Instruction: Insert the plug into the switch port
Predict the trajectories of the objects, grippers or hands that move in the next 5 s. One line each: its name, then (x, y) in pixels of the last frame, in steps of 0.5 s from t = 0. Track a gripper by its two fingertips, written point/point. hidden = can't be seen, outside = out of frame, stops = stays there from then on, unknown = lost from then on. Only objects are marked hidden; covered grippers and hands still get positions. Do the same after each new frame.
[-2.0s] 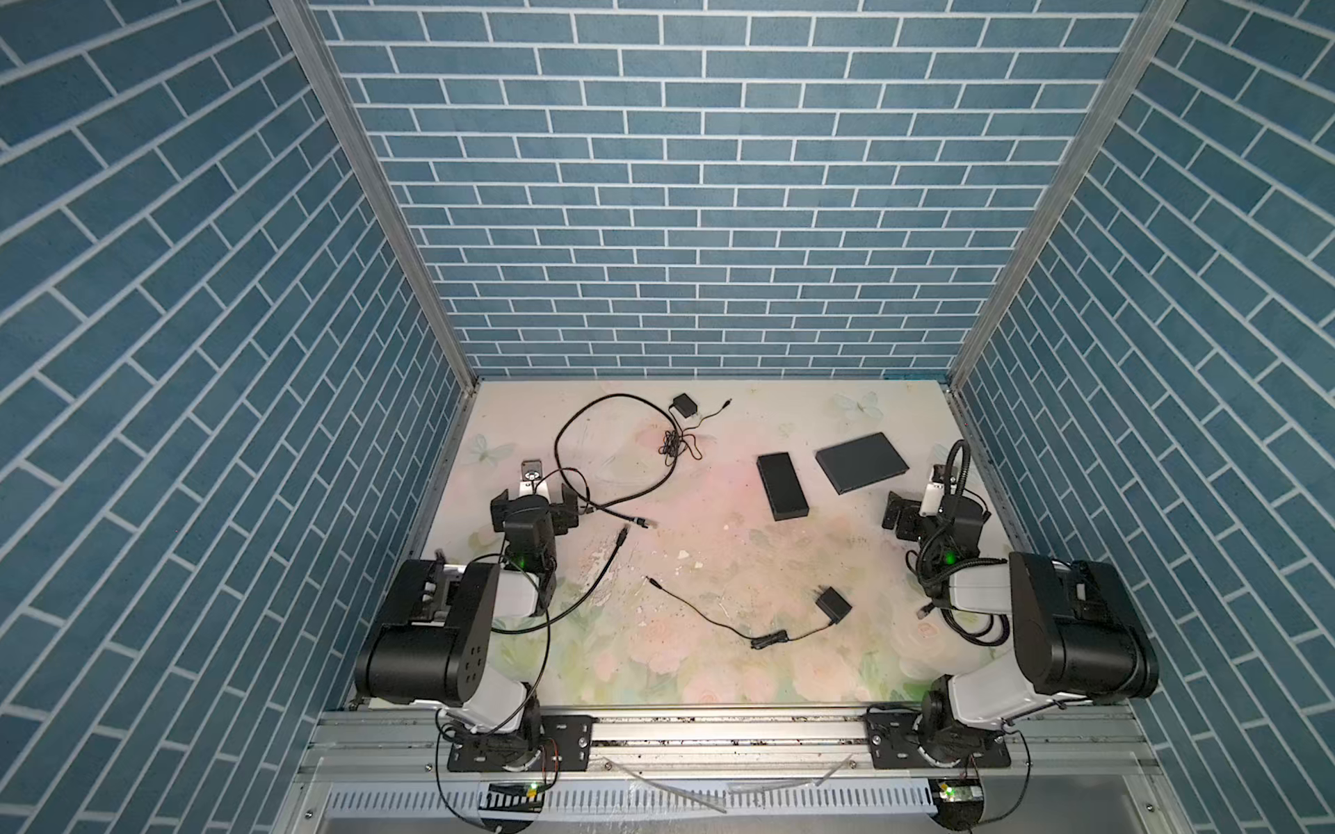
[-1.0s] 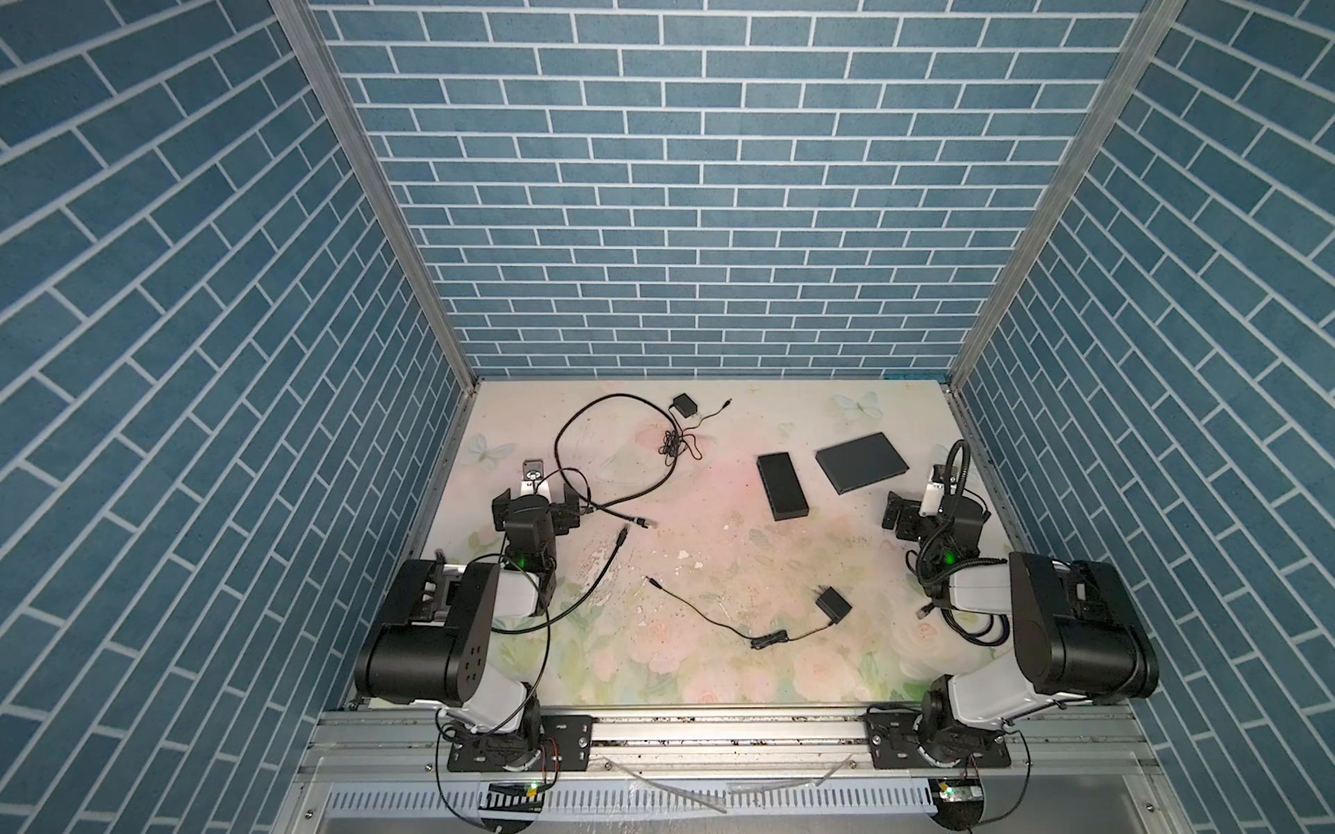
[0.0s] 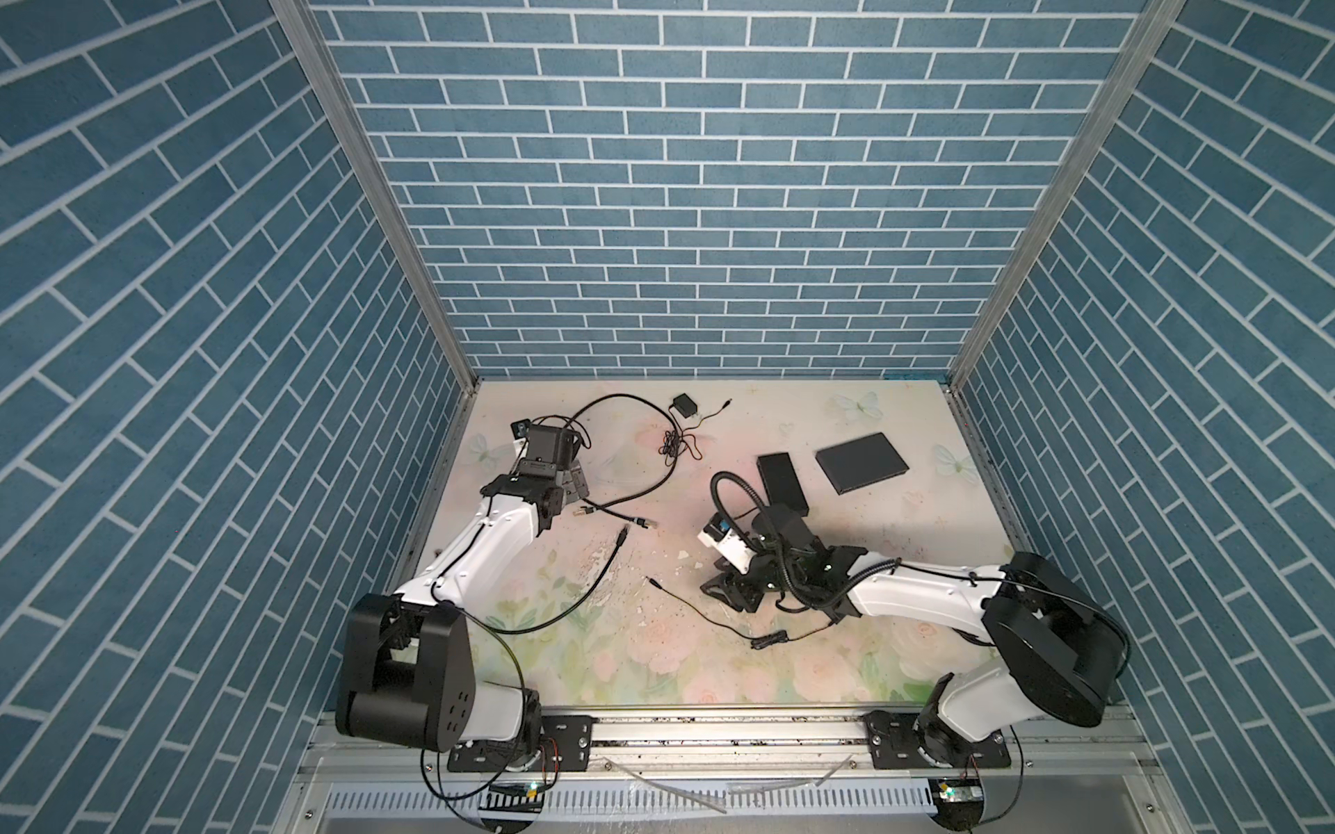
robot's left gripper: (514, 494)/(565, 478) (526, 505)/(576, 490) (531, 495)/(582, 484) (623, 521)/(655, 515) (685, 523)/(701, 516) (699, 529)/(709, 525) stops
robot's right gripper: (704, 586)/(717, 565) (672, 596)/(683, 578) (676, 591)/(677, 590) (712, 559)/(712, 559) (720, 553)/(720, 553) (720, 552)/(720, 552) (719, 548)/(719, 548) (718, 551)/(720, 548) (708, 550)/(714, 542) (705, 539)/(708, 534) (707, 537)/(708, 537)

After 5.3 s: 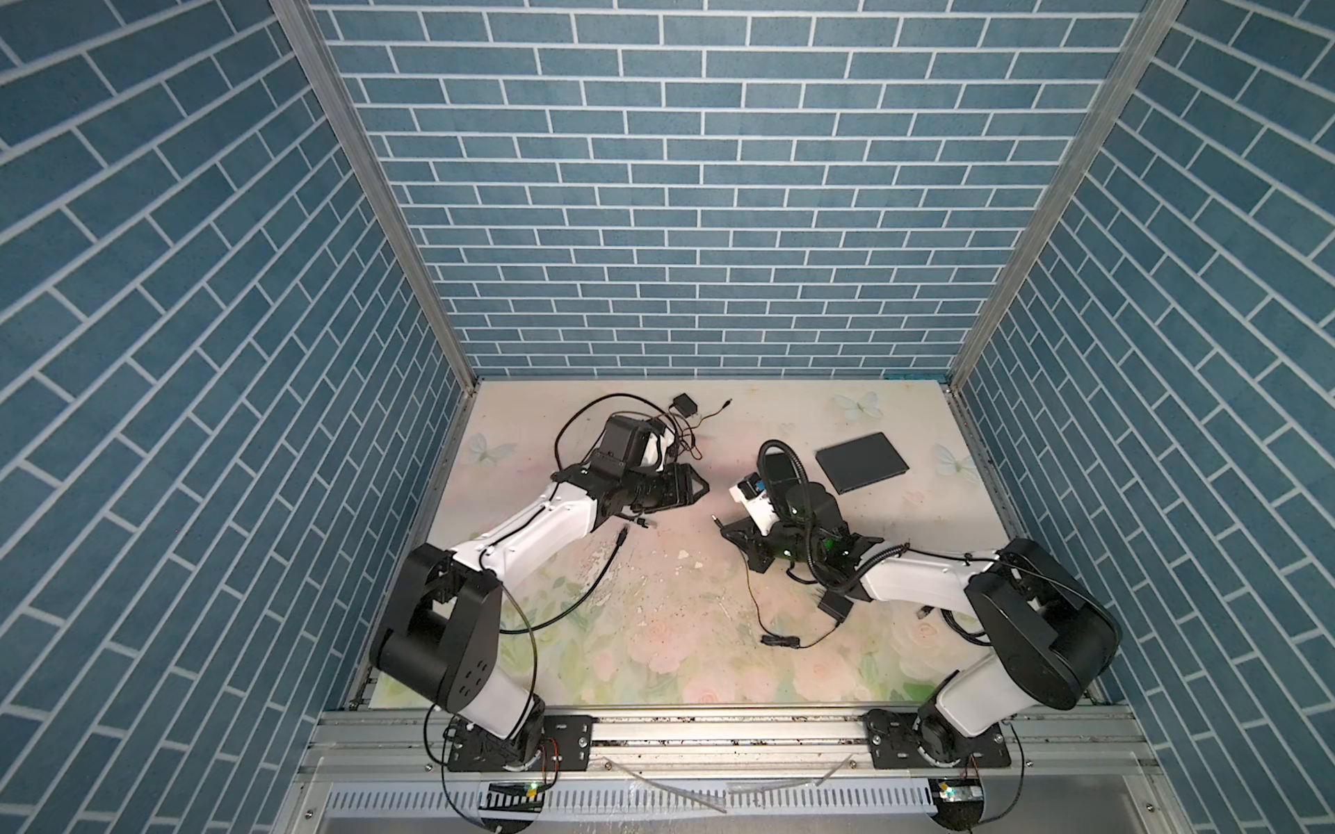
small black network switch: (782, 484) (782, 484) (782, 484) (767, 506) (754, 523) (749, 521) (746, 519) (738, 510) (730, 502) stops
black power adapter with thin cord: (795, 607) (814, 584) (816, 580) (814, 583) (814, 587) (816, 596) (817, 613) (815, 616) (813, 611) stops
robot's left gripper: (682, 495)/(707, 489) (724, 496)/(753, 495) (741, 494)/(770, 490) (746, 493)/(773, 488) (744, 544)/(774, 541) (706, 486)/(741, 493) (701, 496)/(731, 507) (703, 491)/(730, 498) (694, 481)/(721, 490) (722, 464)/(737, 467) (745, 494)/(755, 494)
robot's right gripper: (723, 530)/(724, 529) (808, 482)/(809, 482) (807, 481)/(808, 481) (777, 484)/(778, 484) (756, 498)/(757, 498) (792, 515)/(792, 515) (785, 556)/(785, 555) (755, 540)/(755, 540) (761, 515)/(761, 515) (770, 528)/(770, 527) (762, 516)/(763, 516)

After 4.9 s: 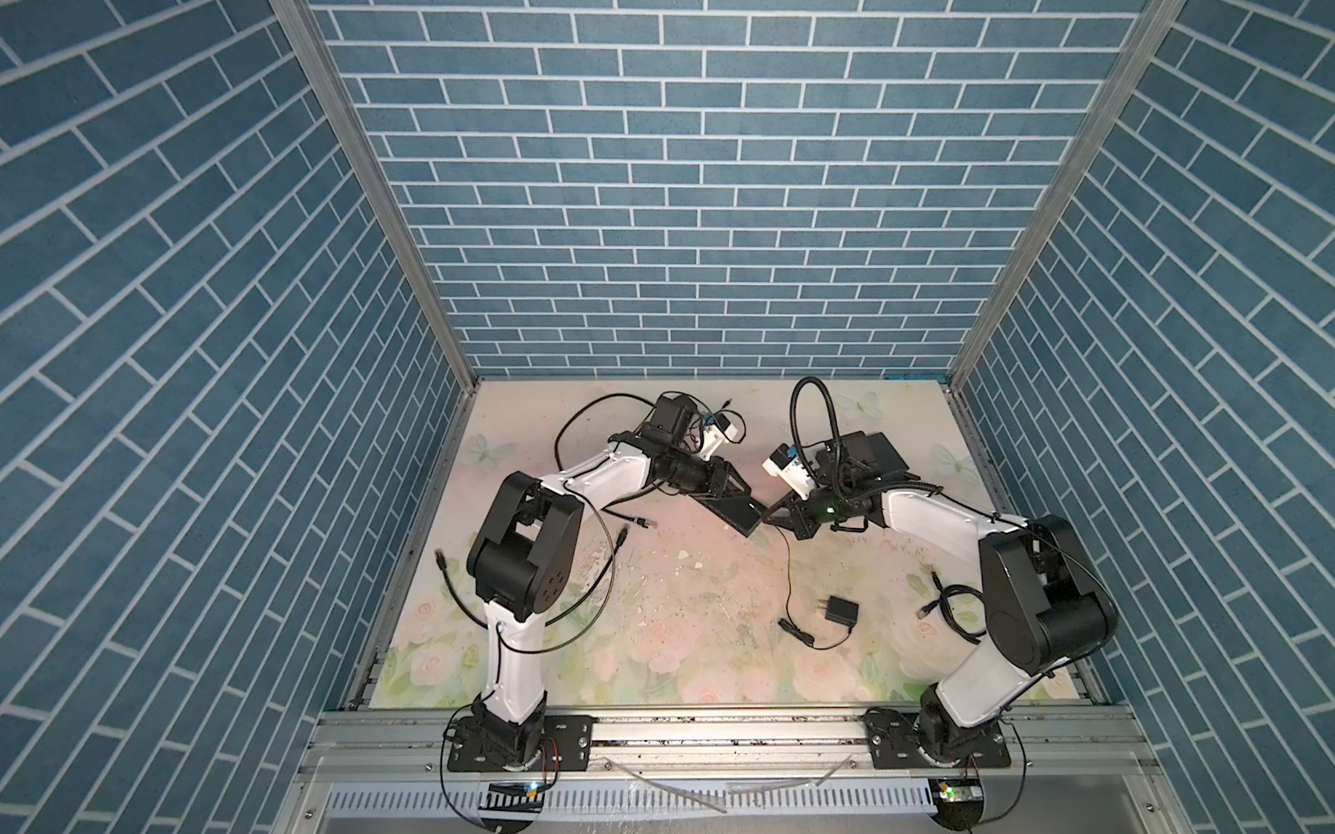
robot's left gripper: (738, 492)/(749, 492) (749, 504)/(758, 503) (753, 502)/(756, 502) (756, 501)/(758, 501) (755, 502)/(757, 502) (755, 500)/(758, 499) (755, 499)/(758, 498) (756, 498)/(758, 497) (742, 496)/(757, 493) (689, 459)/(713, 459) (690, 467)/(714, 468)

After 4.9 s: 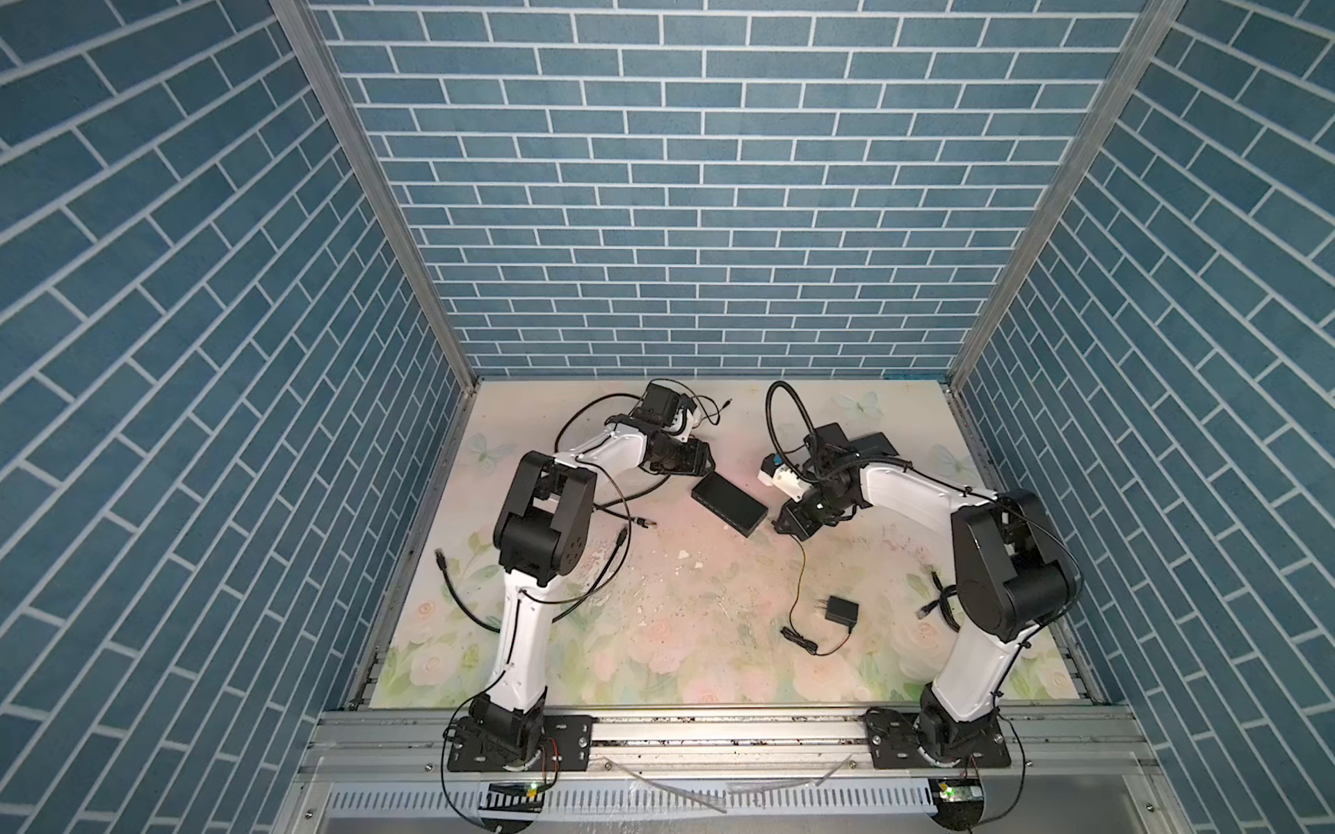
robot's right gripper: (778, 530)/(779, 529) (772, 542)/(773, 541) (766, 532)/(767, 531) (755, 529)/(756, 528) (753, 528)/(754, 527) (752, 528)/(754, 527) (752, 529)/(753, 528) (752, 528)/(753, 527) (751, 528)/(753, 527) (749, 526)/(751, 525) (747, 521)/(757, 513)

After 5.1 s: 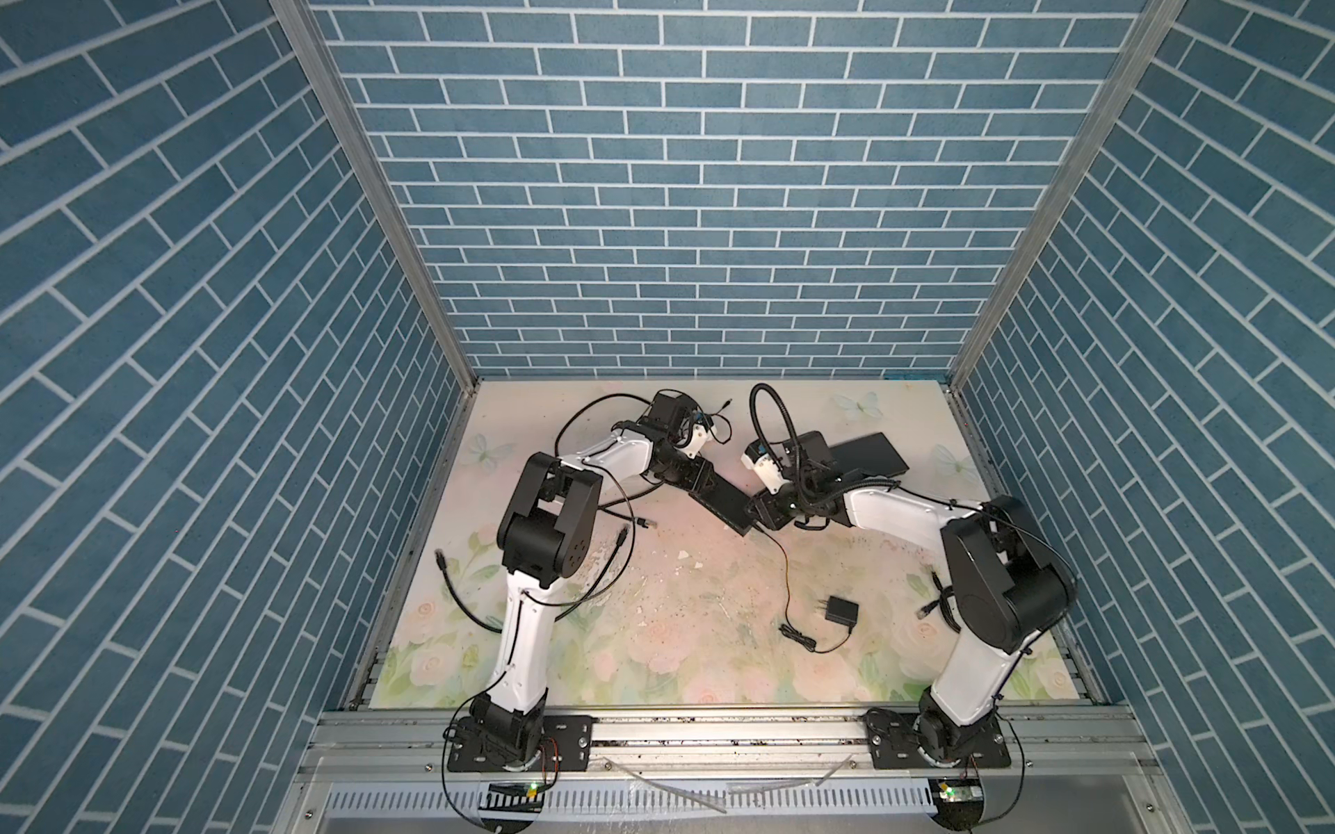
black ethernet cable: (534, 603) (534, 603) (534, 603) (534, 603) (535, 603) (566, 593) (628, 577) (638, 575) stops
robot's left gripper: (698, 482)/(715, 488) (682, 479)/(709, 485) (641, 487)/(661, 500) (613, 519)/(629, 530) (616, 547)/(628, 551) (648, 544)/(651, 545) (720, 539)/(722, 541) (729, 541)/(731, 543) (731, 542)/(732, 543) (732, 542)/(734, 543) (709, 534)/(722, 549)
robot's right gripper: (746, 511)/(759, 502) (752, 487)/(772, 476) (748, 491)/(773, 480) (757, 485)/(784, 473) (761, 490)/(788, 478) (760, 497)/(785, 486) (738, 516)/(754, 510) (736, 517)/(745, 512) (734, 526)/(738, 522) (736, 527)/(737, 526) (743, 517)/(744, 518)

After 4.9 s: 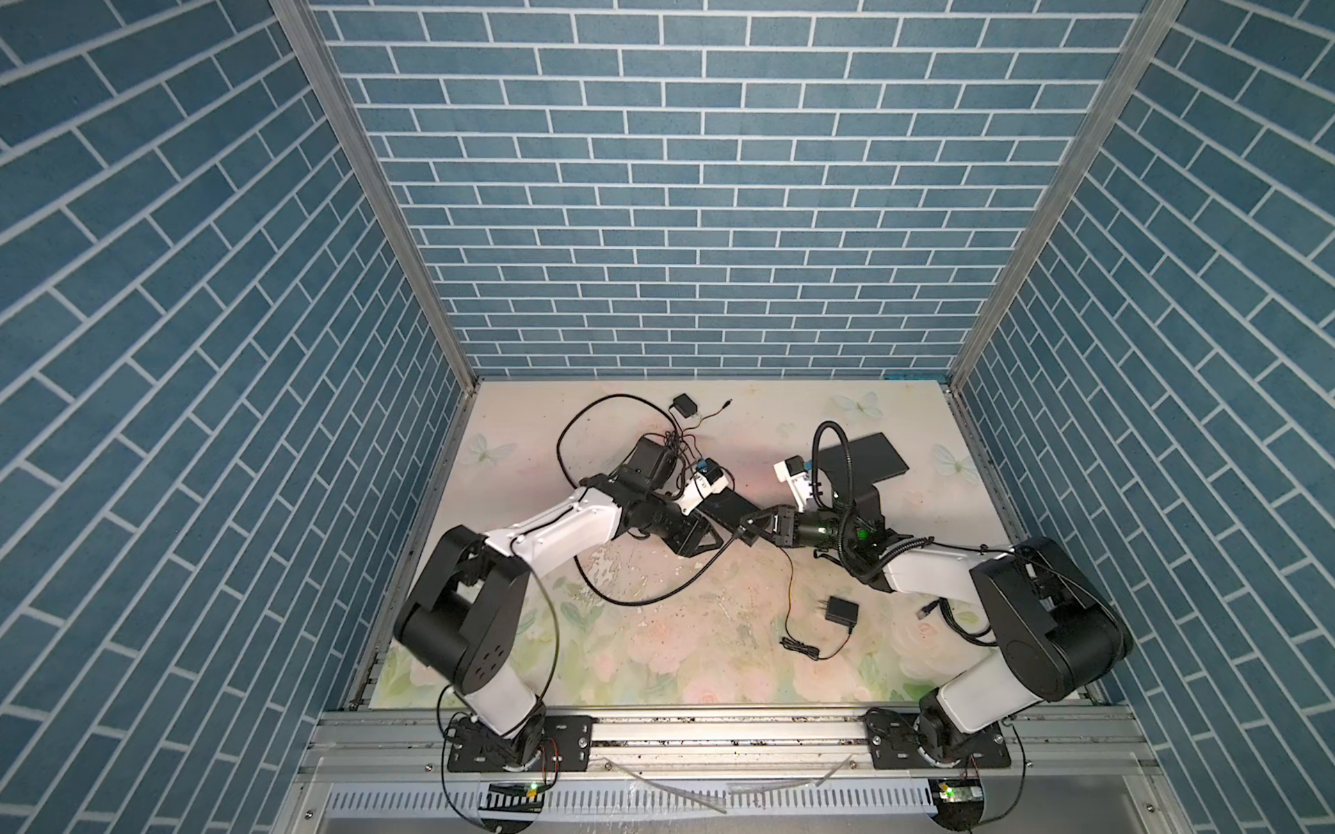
robot's left gripper: (708, 532)/(721, 544) (726, 528)/(737, 542) (736, 529)/(744, 539) (737, 533)/(743, 540) (740, 529)/(744, 534) (742, 527)/(746, 533) (741, 531)/(744, 535) (721, 557)/(724, 561) (724, 553)/(727, 556) stops
robot's right gripper: (742, 519)/(743, 520) (750, 521)/(751, 522) (752, 519)/(754, 520) (751, 516)/(752, 517) (751, 514)/(752, 516) (749, 516)/(750, 517) (746, 516)/(750, 520) (778, 486)/(795, 493) (764, 496)/(783, 499) (755, 505)/(771, 508) (752, 515)/(767, 517)

